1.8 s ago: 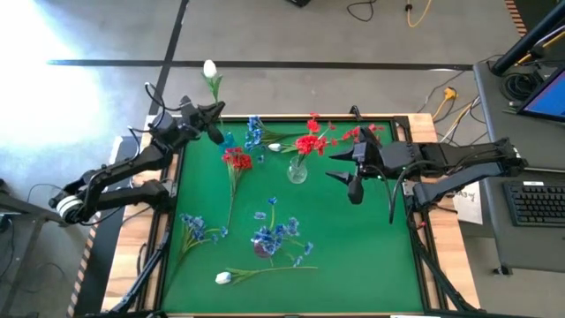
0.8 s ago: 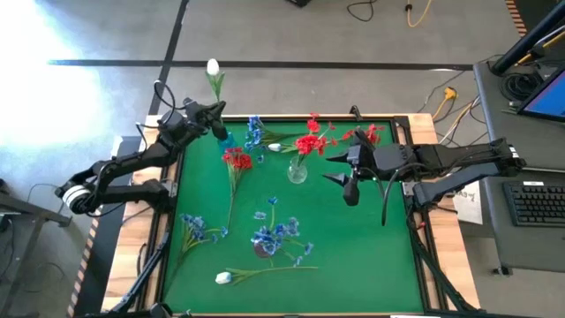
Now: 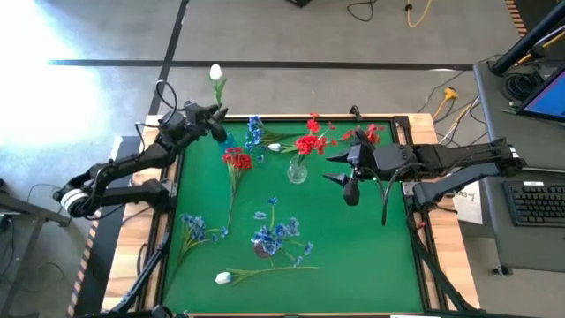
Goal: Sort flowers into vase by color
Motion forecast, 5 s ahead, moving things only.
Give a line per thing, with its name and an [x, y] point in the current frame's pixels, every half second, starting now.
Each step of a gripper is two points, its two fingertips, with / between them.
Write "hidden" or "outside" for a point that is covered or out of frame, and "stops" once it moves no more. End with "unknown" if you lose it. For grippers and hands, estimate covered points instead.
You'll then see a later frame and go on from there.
white tulip: [218, 92] [212, 101] [203, 107] [194, 112] stops
red flower bunch: [365, 146] [365, 146] [365, 146] [365, 146] [365, 146] [365, 146] [365, 146] [365, 146] [365, 146] [365, 143] [364, 133]
robot's left gripper: [222, 105]/[227, 109] [218, 113]/[227, 120] [216, 122]/[226, 131] [212, 134]/[223, 142] [205, 137]/[216, 144] [210, 145]/[218, 154] [220, 151]/[226, 165] [227, 163]/[230, 178] stops
robot's right gripper: [323, 174]/[326, 160] [324, 174]/[327, 160] [325, 175]/[329, 162] [327, 176]/[332, 164] [341, 180]/[346, 170] [359, 168]/[369, 161] [365, 163]/[376, 159] [367, 157]/[378, 155] [365, 158]/[375, 154] [368, 159]/[369, 158] [371, 147]/[372, 147]

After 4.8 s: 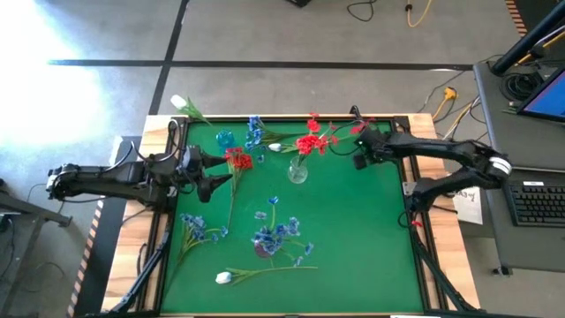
red flower bunch: [365, 139] [363, 124] [361, 114] [361, 120] [363, 129] [351, 134] [328, 137] [313, 137] [307, 139] [305, 143] [304, 148]
robot's right gripper: [374, 154]/[374, 154] [367, 135]/[367, 135] [355, 132]/[355, 132] [352, 139]/[352, 139] [348, 147]/[348, 146] [335, 146]/[335, 145] [314, 148]/[315, 147] [305, 145]/[305, 145] [302, 149]/[302, 148] [299, 152]/[303, 146] [296, 157]/[302, 147]

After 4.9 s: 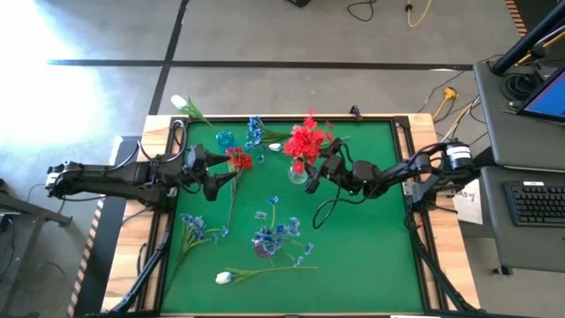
robot's left gripper: [231, 159]/[237, 174] [231, 159]/[237, 174] [231, 160]/[237, 174] [230, 167]/[237, 179] [223, 176]/[233, 186] [220, 185]/[231, 195] [205, 206]/[217, 217] [199, 220]/[212, 232] [181, 239]/[198, 249] stops
robot's right gripper: [297, 156]/[302, 147] [301, 161]/[308, 148] [313, 162]/[321, 148] [319, 166]/[327, 153] [323, 167]/[331, 154] [330, 167]/[340, 155] [333, 166]/[343, 154] [334, 167]/[343, 154] [334, 167]/[343, 155] [333, 172]/[341, 159] [333, 172]/[342, 159]

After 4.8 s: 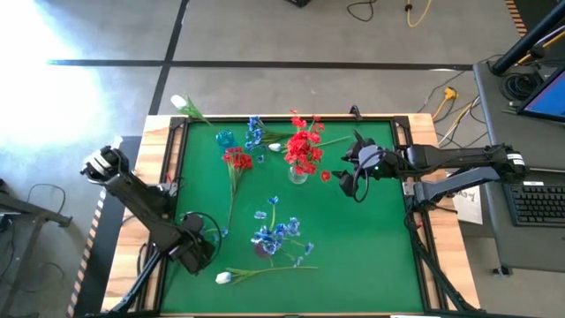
blue flower bunch: [193, 238] [194, 238] [203, 230] [212, 222] [222, 214] [221, 194] [224, 205] [229, 230] [222, 221] [230, 223] [240, 231]
robot's left gripper: [183, 239]/[198, 248] [186, 241]/[201, 249] [190, 244]/[197, 247] [197, 240]/[197, 240] [226, 220]/[226, 220] [226, 195]/[226, 195] [235, 214]/[235, 214] [239, 236]/[239, 236] [233, 229]/[233, 229] [242, 228]/[242, 228] [250, 235]/[250, 235]
robot's right gripper: [333, 172]/[342, 159] [333, 172]/[342, 159] [334, 172]/[342, 159] [334, 172]/[342, 159] [333, 172]/[341, 159] [332, 172]/[340, 159] [333, 172]/[341, 159] [357, 182]/[366, 170] [355, 190]/[364, 179] stops

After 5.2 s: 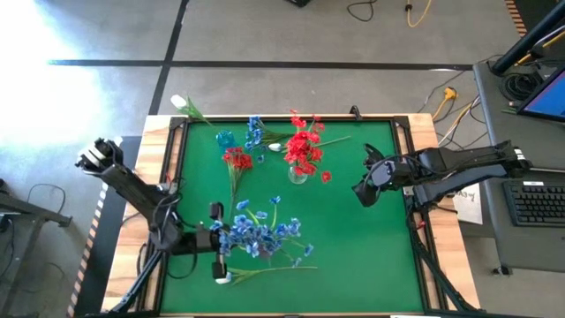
blue flower bunch: [244, 234] [250, 239] [252, 239] [253, 240] [252, 240] [251, 245] stops
blue flower bunch: [278, 235] [278, 232] [275, 238] [274, 250] [273, 252] stops
robot's left gripper: [252, 237]/[252, 237] [256, 241]/[256, 241] [260, 241]/[260, 241] [261, 242]/[261, 242] [260, 241]/[260, 241] [259, 236]/[261, 250] [248, 238]/[248, 256] [233, 228]/[233, 247] [220, 200]/[223, 218] [204, 176]/[208, 193] [198, 164]/[204, 179]
robot's right gripper: [353, 188]/[363, 177] [353, 188]/[363, 177] [353, 188]/[363, 177] [353, 188]/[363, 177] [353, 187]/[363, 176] [353, 185]/[363, 174] [349, 188]/[358, 174] [344, 181]/[351, 166] [337, 171]/[343, 159] [334, 150]/[340, 140] [325, 149]/[330, 138]

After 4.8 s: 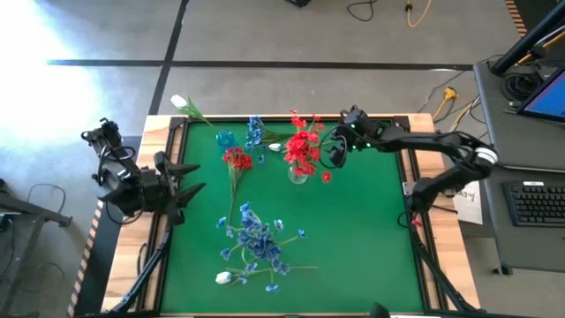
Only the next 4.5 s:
white tulip: [298, 146] [298, 146] [298, 146] [309, 141] [317, 145] [323, 153] [327, 157] [325, 157] [333, 149] [343, 130]
robot's left gripper: [200, 168]/[204, 184] [193, 156]/[201, 170] [192, 156]/[201, 170] [192, 156]/[201, 170] [192, 156]/[201, 170] [192, 156]/[201, 170] [193, 158]/[202, 172] [194, 159]/[203, 172] [198, 164]/[207, 178] [208, 160]/[214, 176]
robot's right gripper: [326, 148]/[331, 138] [325, 146]/[329, 136] [325, 147]/[328, 139] [331, 147]/[332, 147] [348, 155]/[348, 155] [343, 168]/[346, 164] [328, 159]/[333, 151] [328, 158]/[331, 155] [332, 150]/[333, 150] [341, 129]/[341, 129]

